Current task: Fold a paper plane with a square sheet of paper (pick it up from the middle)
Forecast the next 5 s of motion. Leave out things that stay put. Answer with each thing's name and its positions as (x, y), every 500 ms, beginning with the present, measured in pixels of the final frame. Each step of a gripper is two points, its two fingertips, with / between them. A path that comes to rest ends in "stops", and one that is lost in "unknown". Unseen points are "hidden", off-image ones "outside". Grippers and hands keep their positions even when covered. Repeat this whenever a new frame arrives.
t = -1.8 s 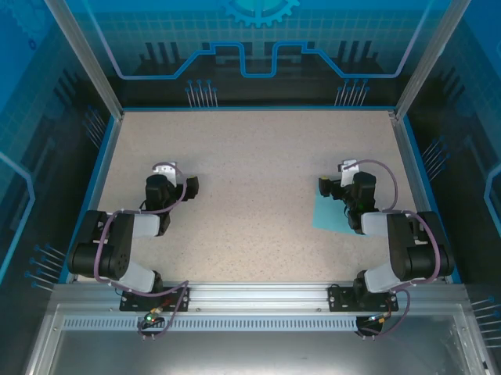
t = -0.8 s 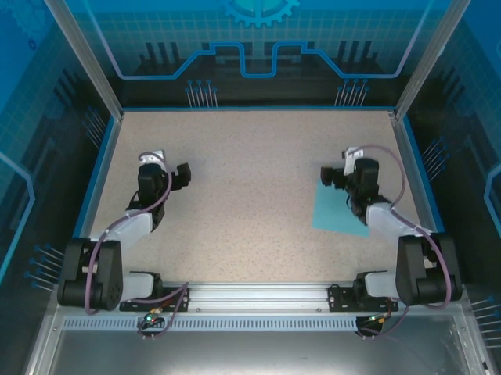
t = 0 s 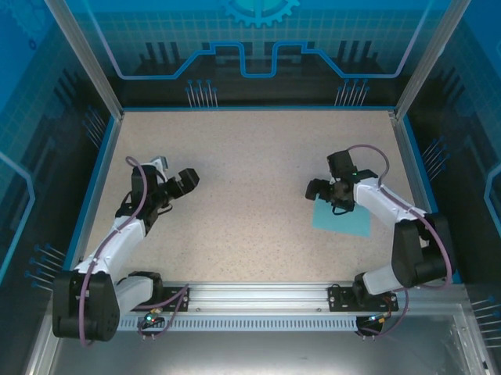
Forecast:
light blue square paper sheet: (342, 207) (333, 209) (312, 210) (305, 208) (286, 207) (283, 207) (281, 208) stops
robot's left gripper: (174, 185)/(194, 174) (179, 189)/(199, 179) (186, 192)/(205, 183) (193, 193)/(212, 184) (193, 193)/(212, 185) (192, 192)/(211, 184) (192, 193)/(211, 184) (197, 195)/(217, 188) (205, 202)/(224, 196) stops
robot's right gripper: (312, 195)/(337, 203) (287, 208)/(312, 211) (264, 204)/(288, 203) (280, 195)/(303, 199) (251, 203)/(273, 199) (239, 209)/(259, 203) (243, 223)/(263, 218) (254, 219)/(278, 211) (264, 206)/(290, 204) (264, 210)/(290, 209) (265, 211)/(288, 210)

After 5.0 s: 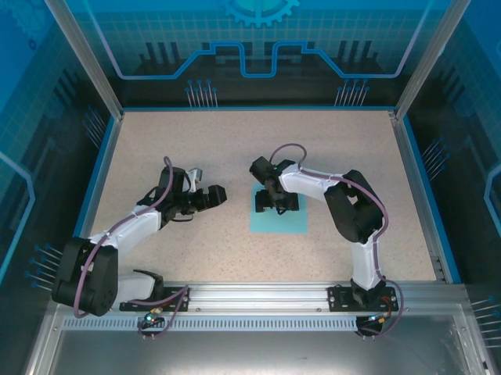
light blue square paper sheet: (279, 208) (279, 208) (279, 208) (279, 208) (276, 207) (256, 201) (245, 200) (248, 207) (249, 210) stops
robot's left gripper: (206, 202)/(226, 196) (207, 202)/(226, 196) (209, 201)/(228, 195) (209, 201)/(228, 195) (207, 200)/(226, 194) (195, 195)/(216, 188) (204, 198)/(223, 192) (210, 204)/(227, 197) (216, 201)/(226, 195) (222, 201)/(228, 197) (228, 201)/(231, 199)
robot's right gripper: (265, 211)/(288, 210) (266, 210)/(286, 210) (263, 210)/(289, 209) (265, 210)/(286, 210) (271, 208)/(280, 208) (249, 197)/(256, 199) (251, 208)/(259, 212) (250, 208)/(262, 212) (251, 215)/(264, 216) (248, 214)/(264, 216) (247, 213)/(264, 217)

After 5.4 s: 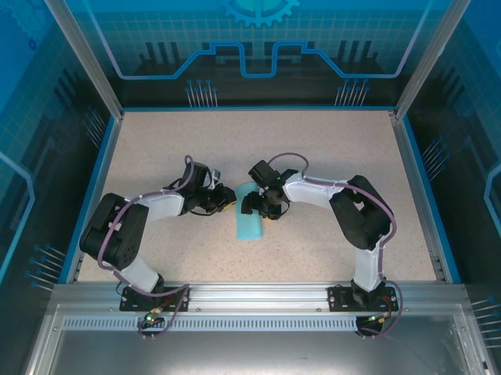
robot's left gripper: (234, 202)/(237, 200) (239, 206)/(241, 204) (239, 207)/(241, 205) (238, 207)/(241, 204) (233, 193)/(238, 190) (232, 197)/(237, 193) (233, 198)/(238, 194) (242, 206)/(243, 206) stops
robot's right gripper: (247, 213)/(264, 217) (246, 213)/(264, 217) (244, 210)/(262, 213) (250, 207)/(262, 209) (253, 210)/(264, 211) (253, 210)/(266, 212) (253, 210)/(266, 212) (253, 210)/(266, 213) (252, 209)/(266, 212) (253, 199)/(254, 199) (253, 207)/(254, 207)

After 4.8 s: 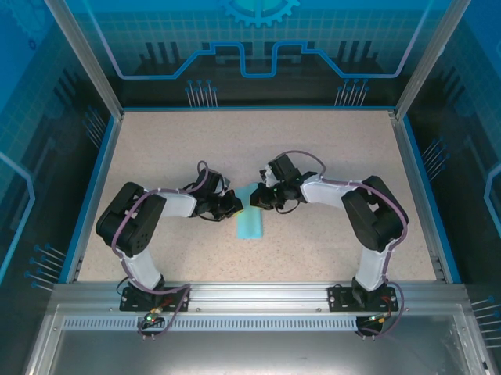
robot's right gripper: (251, 205)/(251, 205) (256, 213)/(257, 214) (255, 210)/(256, 210) (258, 219)/(259, 219) (257, 218)/(258, 218) (258, 226)/(259, 227) (258, 233)/(259, 234) (259, 234)/(260, 234) (258, 223)/(259, 223) (259, 208)/(260, 208) (256, 200)/(257, 200)

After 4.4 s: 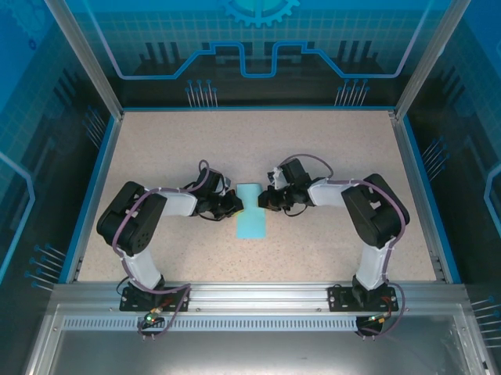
robot's right gripper: (257, 205)/(258, 206) (257, 205)/(259, 205) (256, 200)/(257, 200) (257, 188)/(258, 188) (258, 188)/(260, 189) (256, 186)/(257, 187) (258, 186)/(260, 186) (256, 185)/(257, 185) (257, 188)/(259, 188) (257, 198)/(258, 199) (258, 204)/(260, 205)

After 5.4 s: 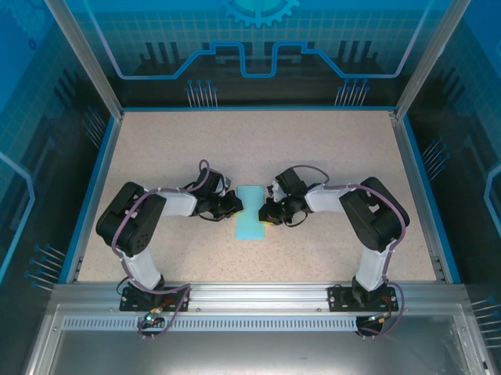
robot's left gripper: (242, 210)/(242, 210) (242, 210)/(242, 210) (239, 212)/(243, 210) (227, 203)/(237, 196) (230, 209)/(240, 201) (234, 206)/(243, 197) (235, 203)/(244, 194) (234, 203)/(244, 195) (236, 202)/(245, 194) (237, 207)/(245, 199) (241, 213)/(248, 206)
robot's right gripper: (259, 220)/(261, 221) (255, 232)/(257, 232) (259, 234)/(262, 234) (256, 213)/(263, 214) stops

